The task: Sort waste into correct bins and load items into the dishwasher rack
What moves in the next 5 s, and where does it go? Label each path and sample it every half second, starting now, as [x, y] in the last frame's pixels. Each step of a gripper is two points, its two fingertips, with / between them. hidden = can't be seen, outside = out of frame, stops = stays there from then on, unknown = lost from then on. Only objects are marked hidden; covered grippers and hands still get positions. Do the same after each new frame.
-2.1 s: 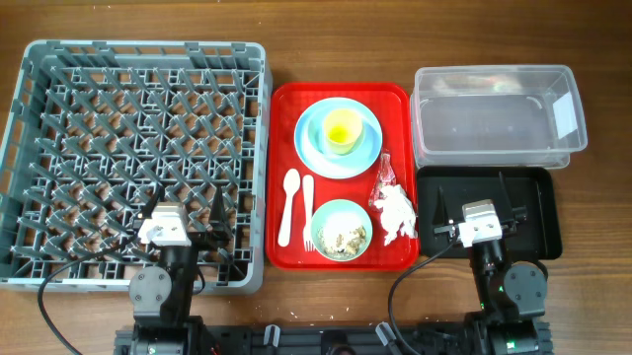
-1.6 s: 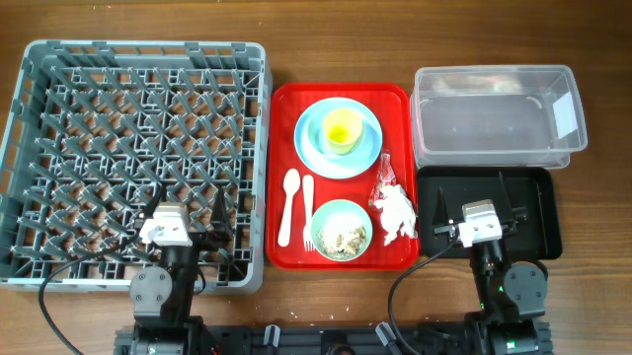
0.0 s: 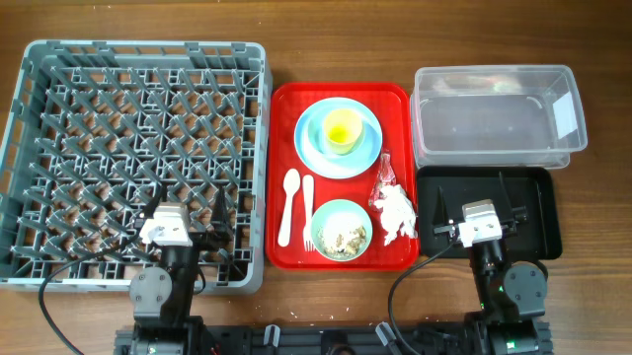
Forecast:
robot's left gripper: [166, 187]/[219, 188] [122, 150]/[186, 154] [215, 147]/[244, 138] [291, 180]/[310, 180] [306, 194]/[306, 194] [289, 209]/[306, 209] [287, 211]/[296, 211] [286, 212]/[294, 212] [293, 205]/[293, 205] [292, 160]/[292, 160] [235, 184]/[235, 184]

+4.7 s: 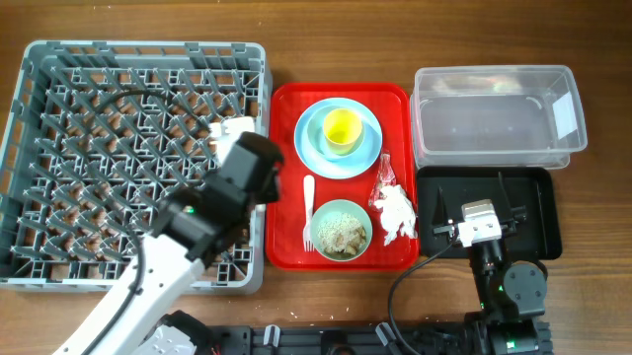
robot's left gripper: [250, 167]/[250, 167] [241, 190]/[241, 190] [239, 188]/[244, 188] [243, 172]/[290, 168] [308, 198]/[315, 199] [307, 219]/[307, 219] [319, 219]/[321, 219] [305, 209]/[315, 209] [304, 208]/[317, 207] [307, 209]/[308, 209] [246, 175]/[246, 175]

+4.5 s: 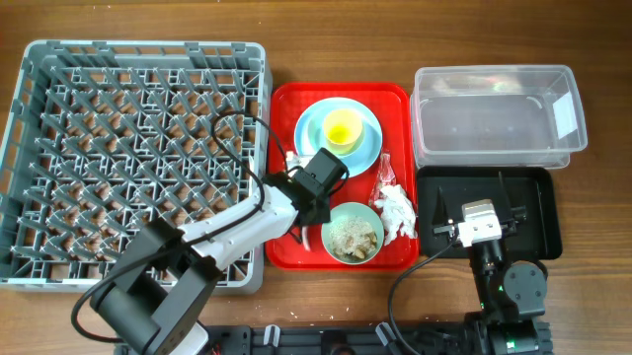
white plastic fork: [305, 213] hidden hidden hidden hidden [210, 207] stops
light green bowl: [353, 233] [353, 233] [353, 233] [353, 233] [353, 233] [353, 233] [353, 233] [353, 233] [353, 233] [354, 236] [369, 234]
rice and food scraps: [354, 239] [354, 239] [354, 239] [354, 239] [354, 239] [354, 239] [354, 239] [354, 239] [354, 239] [355, 243] [371, 240]
robot's left gripper: [307, 209]/[308, 209] [246, 175]/[246, 175] [206, 196]/[206, 196] [200, 196]/[232, 193] [314, 210]/[314, 210] [195, 159]/[228, 134] [161, 179]/[197, 140] stops
robot's right gripper: [441, 188]/[497, 174] [441, 188]/[497, 174] [441, 188]/[497, 174] [441, 188]/[496, 174] [441, 188]/[496, 174] [441, 188]/[497, 174] [421, 197]/[473, 173] [441, 159]/[494, 141] [415, 194]/[424, 196] [325, 227]/[341, 227] [330, 245]/[331, 245]

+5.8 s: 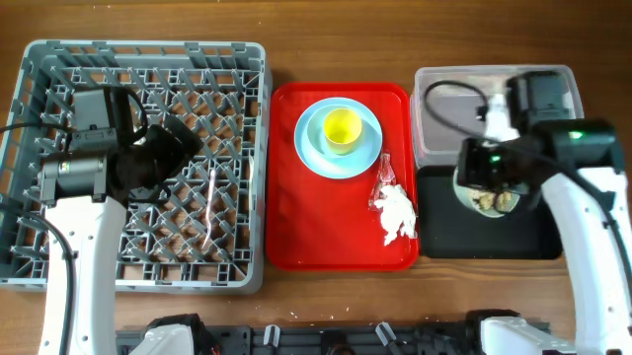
light green bowl: [486, 185] [478, 181] [483, 167] [494, 161] [445, 145] [318, 208] [319, 212] stops
rice and food scraps: [490, 192] [483, 200] [476, 205] [488, 213] stops
crumpled white napkin: [396, 213] [396, 213] [396, 213] [396, 213] [396, 213] hidden [396, 213] [396, 213] [396, 213] hidden [468, 128]
robot's right gripper: [461, 175]/[462, 176] [479, 181]/[479, 181] [482, 164]/[482, 164] [507, 167]/[507, 167] [443, 143]/[443, 143] [302, 226]/[303, 226] [308, 226]/[343, 211] [384, 207]/[407, 205] [389, 209]/[401, 209] [425, 147]/[426, 148] [462, 107]/[505, 127]

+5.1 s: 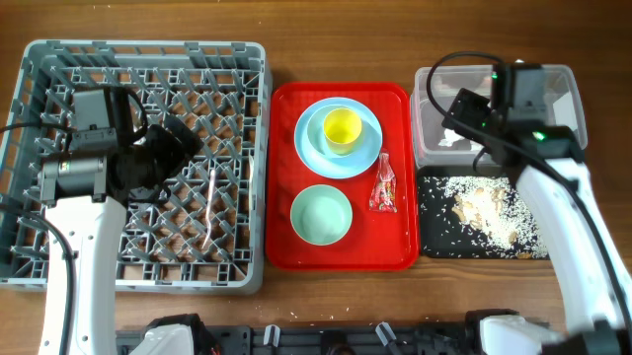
red candy wrapper: [383, 183] [383, 183] [383, 183] [383, 183] [385, 189] [387, 195] [398, 156] [497, 121] [491, 133] stops
robot's right gripper: [454, 109]/[497, 126] [386, 178]/[390, 178] [373, 193]/[383, 195] [374, 176]/[386, 177] [374, 175]/[394, 177] [383, 190]/[395, 192] [393, 130]/[393, 130] [494, 108]/[523, 131] [428, 187]/[461, 204] [444, 209]/[486, 219] [450, 208]/[491, 222]

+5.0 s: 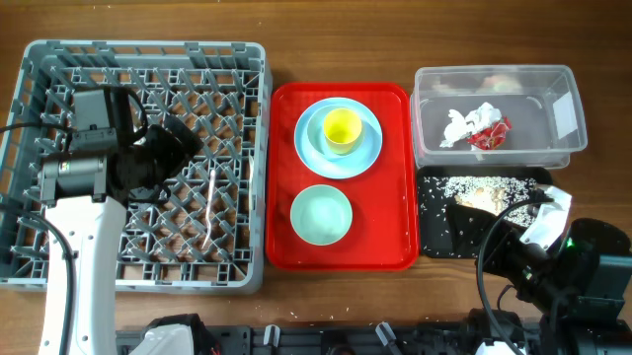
yellow cup: [342, 130] [342, 130] [342, 130] [342, 130] [342, 131] [342, 132] hidden [239, 76] [228, 88] [217, 100] [210, 106]
robot's left gripper: [161, 179]/[197, 140] [232, 149]/[237, 144] [351, 126]/[360, 127] [350, 119]/[359, 120] [353, 135]/[363, 136] [354, 137]/[354, 137] [312, 73]/[312, 73] [237, 63]/[237, 63] [203, 88]/[203, 86] [154, 85]/[159, 74] [233, 95]/[233, 95]

